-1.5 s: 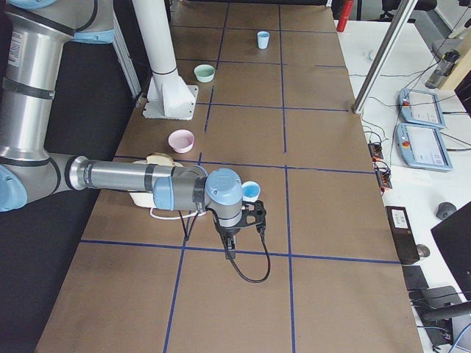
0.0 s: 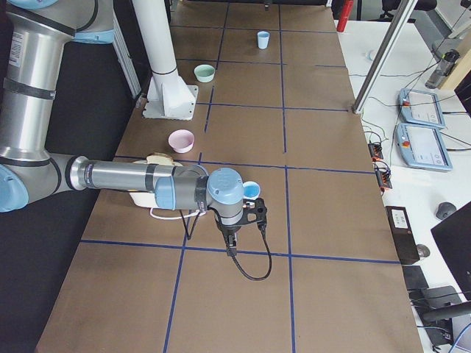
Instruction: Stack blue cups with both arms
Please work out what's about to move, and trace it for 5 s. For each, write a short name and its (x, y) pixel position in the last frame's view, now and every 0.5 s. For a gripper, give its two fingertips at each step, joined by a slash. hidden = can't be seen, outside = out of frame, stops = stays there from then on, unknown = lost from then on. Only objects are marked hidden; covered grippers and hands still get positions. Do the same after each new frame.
light blue cup: (263, 40) (263, 40) (263, 40) (262, 40) (261, 42) (261, 57) (260, 72) (260, 86) (256, 91) (253, 97) (252, 99)
right gripper: (266, 10)/(266, 8) (264, 19)/(264, 17) (262, 28)/(262, 25) (261, 35)/(261, 32) (261, 37)/(261, 35) (260, 52)/(260, 49) (260, 67)/(260, 64) (259, 81)/(259, 78) (255, 81)/(255, 78) (251, 81)/(251, 77) outside

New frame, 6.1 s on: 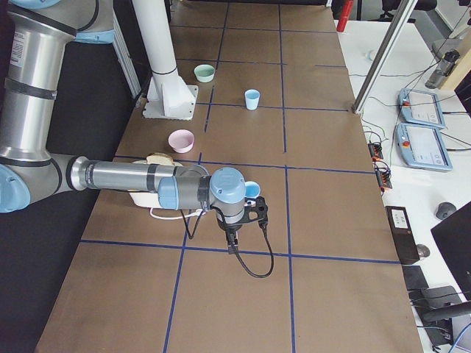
light blue cup: (250, 193) (250, 193) (250, 193) (250, 193) (250, 194) (250, 196) (252, 159) (253, 121) (254, 90) (253, 88) (252, 87)
left gripper: (233, 254)/(233, 250) (241, 238)/(241, 232) (249, 223)/(249, 215) (253, 215)/(253, 205) (252, 211)/(252, 201) (251, 205)/(251, 197) (250, 166)/(251, 159) (250, 126)/(250, 120) (249, 94)/(250, 89) (248, 92)/(249, 87) (247, 90)/(248, 85)

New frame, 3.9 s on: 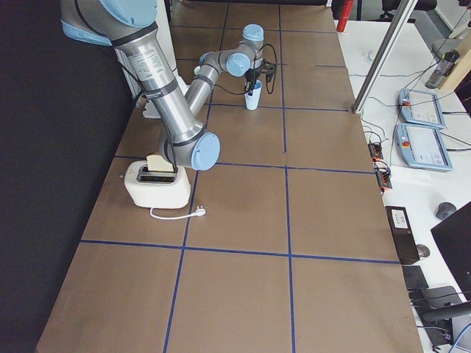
left gripper: (249, 94)/(250, 89) (248, 92)/(249, 87) (247, 90)/(248, 85) (251, 95)/(252, 91) (261, 107)/(262, 103) (270, 120)/(272, 115) (271, 168)/(272, 163) (262, 221)/(262, 216) (242, 244)/(243, 240) (236, 247)/(237, 242) (230, 250)/(231, 245)

